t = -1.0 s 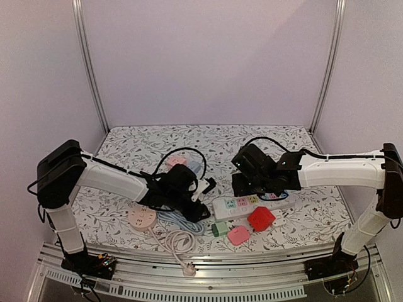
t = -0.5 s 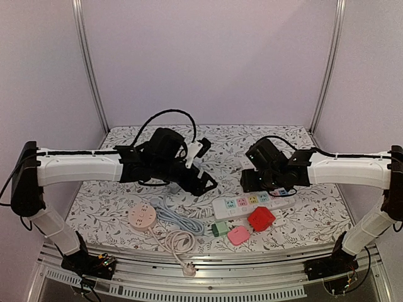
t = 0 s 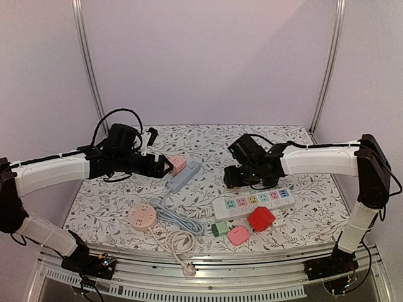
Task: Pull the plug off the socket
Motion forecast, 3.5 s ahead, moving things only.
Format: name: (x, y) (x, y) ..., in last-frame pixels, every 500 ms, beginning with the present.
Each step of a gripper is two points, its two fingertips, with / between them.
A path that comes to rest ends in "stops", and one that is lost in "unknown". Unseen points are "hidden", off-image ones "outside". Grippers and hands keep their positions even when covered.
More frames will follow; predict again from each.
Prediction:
beige cube plug adapter: (236, 182) (232, 183) (227, 180) (216, 175) stops
robot's left gripper: (153, 164)/(172, 167) (137, 164)/(156, 164) (136, 164)/(155, 164) (133, 164)/(153, 164) (117, 153)/(136, 149) (100, 148)/(120, 145) (93, 153)/(114, 151) (94, 156)/(115, 154)
robot's right gripper: (225, 180)/(240, 179) (223, 184)/(237, 182) (219, 182)/(241, 181) (220, 179)/(244, 177) (259, 154)/(281, 158) (302, 153)/(322, 159) (306, 158)/(326, 163) (305, 154)/(325, 159)

